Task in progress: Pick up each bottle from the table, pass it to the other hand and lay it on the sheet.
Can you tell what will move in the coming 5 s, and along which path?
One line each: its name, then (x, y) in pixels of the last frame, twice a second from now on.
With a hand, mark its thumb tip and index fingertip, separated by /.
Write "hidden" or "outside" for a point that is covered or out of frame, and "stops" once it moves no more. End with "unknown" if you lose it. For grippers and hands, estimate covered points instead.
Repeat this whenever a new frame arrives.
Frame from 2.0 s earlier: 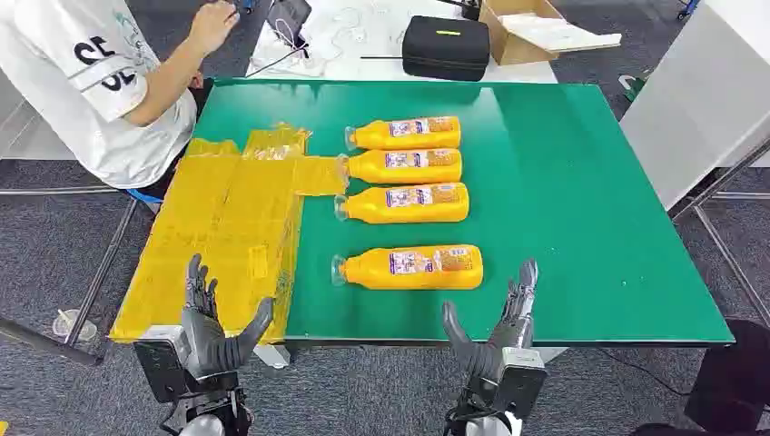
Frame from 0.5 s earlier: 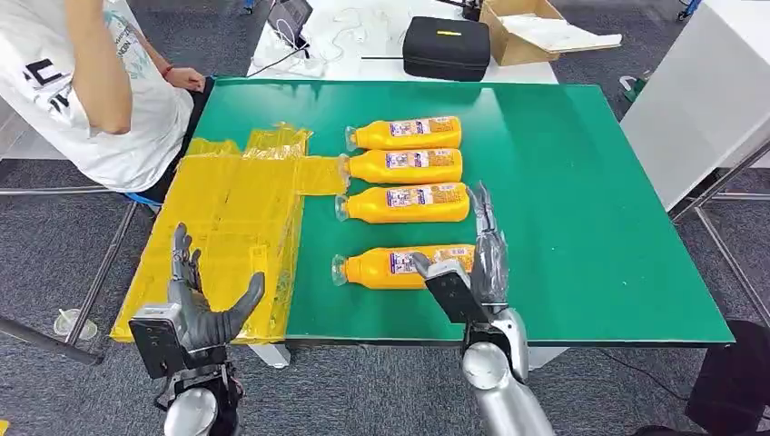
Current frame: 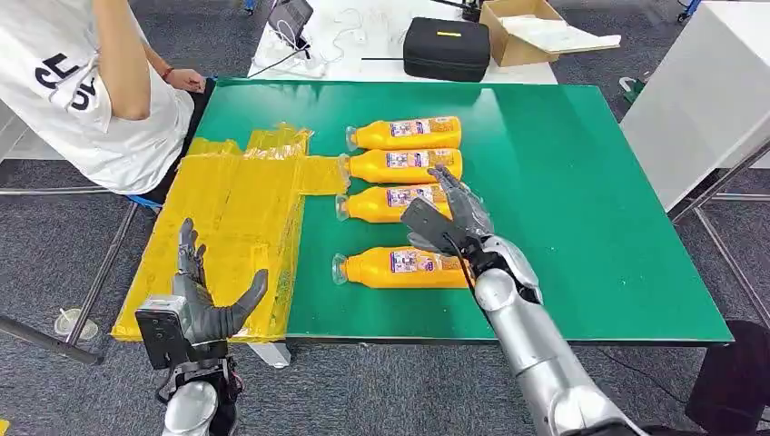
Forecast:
orange detergent bottle: (411, 267) (411, 267) (411, 267) (413, 268) (415, 269) (415, 270) (413, 258) (420, 214) (439, 188) (381, 221) (337, 237)
left robot hand: (263, 271)/(189, 219) (267, 271)/(195, 220) (271, 272)/(201, 223) (274, 274)/(205, 225) (276, 275)/(209, 226) (278, 275)/(211, 226) (277, 276)/(211, 228) (279, 281)/(216, 231) (299, 274)/(247, 208) (318, 279)/(273, 204) (333, 281)/(285, 208)
right robot hand: (411, 238)/(437, 166) (414, 230)/(424, 165) (422, 255)/(415, 190) (431, 300)/(423, 235) (433, 300)/(431, 235) (432, 296)/(434, 234) (432, 285)/(434, 239) (441, 255)/(459, 205) (442, 240)/(485, 188) (393, 268)/(426, 216) (355, 287)/(378, 229)
human hand (person's right) on the left: outside (130, 42)/(136, 40) (128, 41)/(134, 39) (131, 45)/(137, 42) (146, 51)/(154, 52) (176, 61)/(189, 71) stops

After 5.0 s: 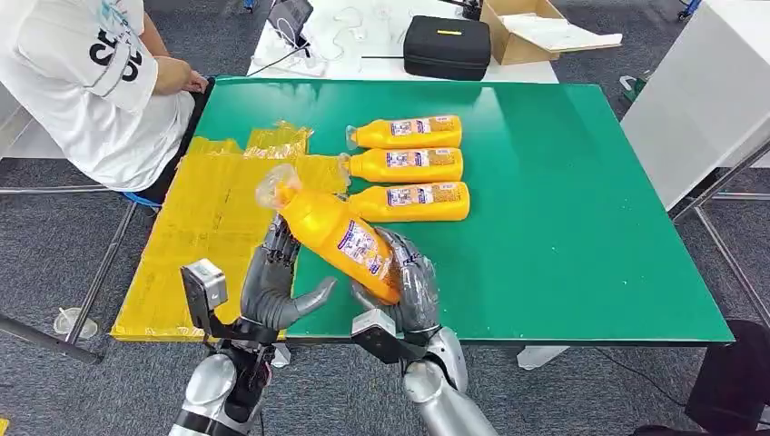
orange detergent bottle: (337, 237) (309, 257) (304, 272) (304, 271) (301, 266) (298, 260) (247, 239) (196, 218) (163, 200) (160, 187) (172, 204)
orange detergent bottle: (405, 204) (405, 204) (405, 204) (405, 204) (405, 204) (405, 204) (405, 204) (405, 204) (416, 222) (444, 267) (444, 287)
left robot hand: (333, 281)/(285, 208) (338, 284)/(296, 212) (334, 283)/(301, 208) (330, 279)/(299, 208) (324, 272)/(298, 213) (318, 265)/(297, 218) (272, 238)/(245, 208) (226, 210)/(193, 199) (195, 200)/(172, 181) (186, 214)/(196, 151) (199, 229)/(214, 172)
right robot hand: (355, 287)/(378, 229) (330, 308)/(346, 244) (319, 315)/(331, 257) (318, 314)/(336, 253) (314, 310)/(347, 236) (310, 307)/(359, 219) (348, 293)/(394, 204) (385, 279)/(430, 190) (403, 274)/(444, 177) (392, 281)/(426, 166) (391, 279)/(421, 166)
human hand (person's right) on the left: (178, 63)/(194, 73) (175, 62)/(190, 73) (174, 62)/(188, 73) (175, 65)/(190, 76) (182, 68)/(199, 81) (189, 72)/(208, 85) (219, 68)/(232, 85) (249, 64)/(255, 85) (302, 121)/(302, 142) (390, 271)/(384, 285) (408, 183)/(404, 204)

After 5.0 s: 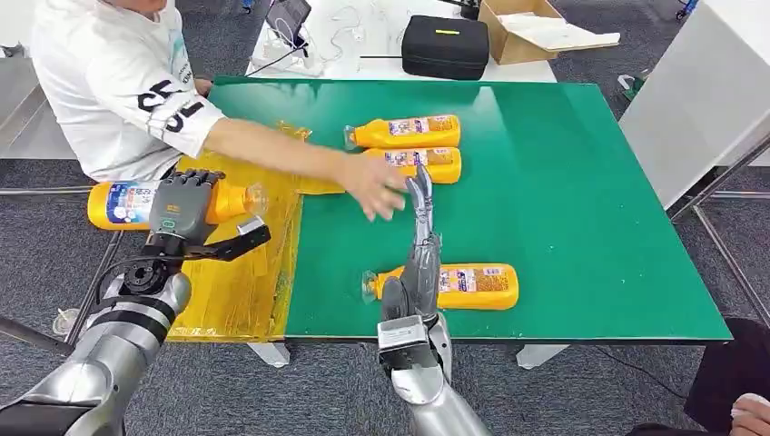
orange detergent bottle: (172, 204) (179, 224) (183, 233) (192, 259) (190, 262) (191, 263) (192, 264) (192, 234) (207, 189) (230, 147) (239, 130)
orange detergent bottle: (444, 287) (444, 287) (442, 283) (435, 266) stops
left robot hand: (199, 229)/(214, 172) (202, 247)/(221, 194) (207, 255)/(228, 202) (216, 280)/(244, 226) (216, 274)/(241, 219) (226, 238)/(231, 200) (148, 207)/(134, 180) (127, 201)/(79, 176) (160, 209)/(91, 181) (179, 218)/(103, 184) (191, 225)/(114, 189)
right robot hand: (391, 279)/(421, 166) (389, 279)/(416, 167) (385, 281)/(411, 169) (376, 282)/(397, 175) (366, 282)/(391, 176) (323, 275)/(376, 177) (325, 264)/(371, 196) (356, 257)/(389, 214) (384, 267)/(407, 220) (410, 287)/(419, 224) (422, 294)/(426, 229)
human hand (person's right) on the left: (408, 183)/(404, 204) (272, 12)/(278, 27) (333, 94)/(334, 115) (385, 217)/(378, 243) (319, 76)/(327, 91) (208, 55)/(219, 67) (153, 142)/(150, 156) (155, 196)/(137, 222) (158, 140)/(147, 163) (152, 59)/(161, 66) (149, 20)/(165, 20)

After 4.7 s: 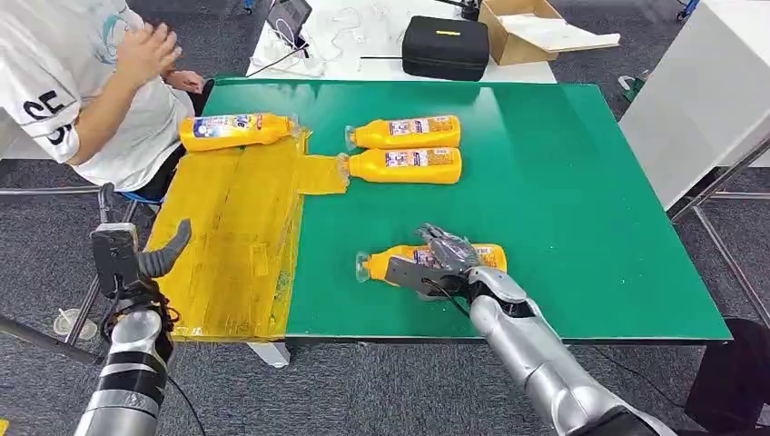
orange detergent bottle: (434, 266) (434, 266) (434, 266) (427, 255) (434, 230) (429, 211) (345, 242) (321, 244) (307, 251) (301, 253) (289, 242)
left robot hand: (186, 222)/(108, 185) (194, 227)/(118, 191) (202, 233)/(127, 196) (212, 236)/(143, 199) (245, 242)/(195, 194) (293, 255)/(266, 192) (337, 284)/(320, 212) (338, 280)/(334, 201) (330, 272)/(329, 216) (326, 263)/(321, 219) (314, 250)/(298, 204)
right robot hand: (420, 295)/(424, 225) (423, 294)/(428, 231) (426, 293)/(432, 237) (428, 281)/(429, 231) (436, 261)/(451, 212) (429, 248)/(463, 198) (357, 281)/(375, 223) (334, 292)/(349, 228) (318, 298)/(338, 238) (306, 300)/(341, 235) (307, 298)/(355, 220)
human hand (person's right) on the left: (149, 27)/(166, 27) (148, 16)/(164, 15) (147, 5)/(162, 4) (171, 47)/(188, 54) (183, 70)/(203, 81) (184, 70)/(203, 81) (184, 70)/(203, 81) (184, 70)/(203, 81) (185, 71)/(204, 81) (177, 62)/(195, 71) (163, 47)/(179, 53)

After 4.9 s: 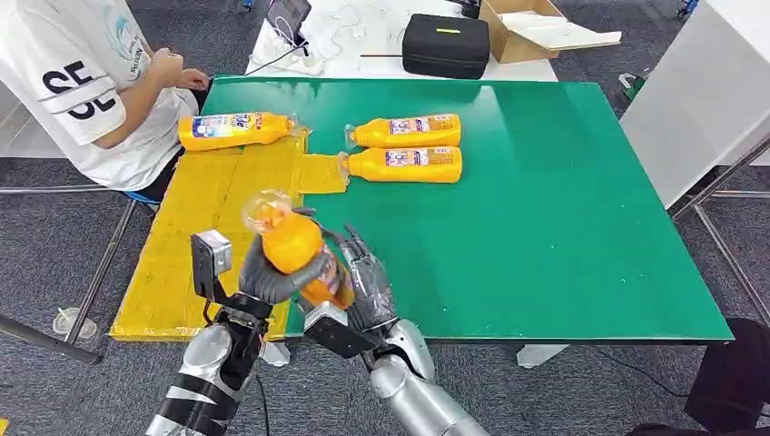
orange detergent bottle: (300, 249) (247, 213) (207, 188) (225, 217) (231, 240) (229, 250) (230, 257) stops
orange detergent bottle: (402, 165) (402, 165) (402, 165) (431, 202) (437, 257) (426, 277) stops
left robot hand: (325, 257)/(313, 211) (269, 224)/(241, 179) (225, 206)/(203, 155) (241, 244)/(265, 194) (246, 269)/(278, 228) (247, 276)/(280, 233) (253, 279)/(288, 230) (271, 249)/(261, 201) (236, 213)/(221, 182) (156, 202)/(99, 191) (180, 234)/(97, 207)
right robot hand: (298, 301)/(348, 226) (341, 287)/(382, 196) (371, 277)/(403, 171) (359, 284)/(380, 171) (329, 291)/(367, 177) (305, 294)/(358, 183) (295, 295)/(348, 189) (292, 295)/(343, 195) (292, 297)/(340, 198) (345, 297)/(366, 231) (396, 296)/(421, 237)
human hand (person's right) on the left: (166, 51)/(182, 58) (150, 32)/(166, 36) (209, 54)/(220, 60) (391, 183)/(372, 198) (395, 247)/(376, 268) (309, 180)/(307, 200) (188, 39)/(203, 50) (143, 22)/(158, 25) (122, 18)/(136, 22) (131, 16)/(147, 22) (129, 17)/(144, 23)

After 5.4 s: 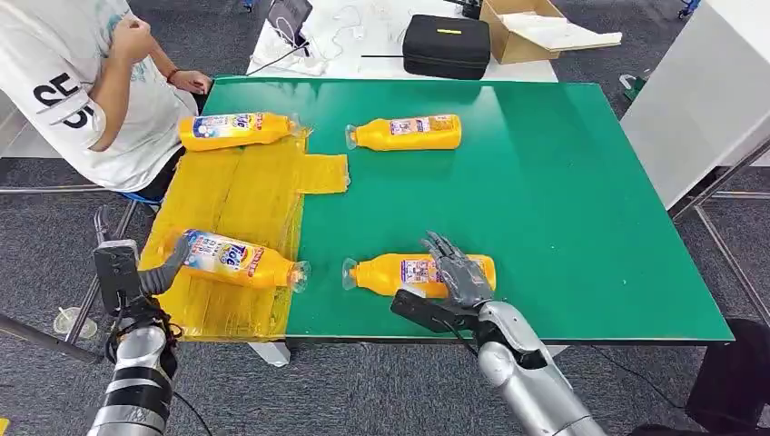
orange detergent bottle: (230, 259) (230, 259) (229, 253) (227, 186) (226, 159) stops
orange detergent bottle: (422, 276) (422, 273) (422, 266) (421, 264) (419, 263) (419, 262) (396, 208) (461, 196) (452, 206) (351, 235) (309, 259)
left robot hand: (186, 237)/(102, 207) (194, 240)/(115, 211) (205, 245)/(134, 217) (214, 242)/(146, 215) (220, 243)/(154, 216) (222, 243)/(157, 218) (239, 249)/(185, 220) (272, 249)/(232, 201) (289, 267)/(265, 205) (325, 287)/(306, 219) (326, 290)/(310, 224)
right robot hand: (407, 293)/(430, 232) (431, 301)/(440, 229) (437, 293)/(437, 224) (436, 288)/(433, 233) (435, 285)/(430, 236) (434, 285)/(430, 236) (415, 253)/(432, 202) (458, 243)/(499, 200) (452, 252)/(491, 207) (368, 281)/(395, 224) (333, 306)/(354, 247)
human hand (person's right) on the left: (131, 18)/(147, 24) (199, 161)/(192, 177) (199, 216)/(189, 235) (183, 166)/(179, 184) (151, 129)/(159, 146) (160, 141)/(168, 157) (168, 148)/(176, 164) stops

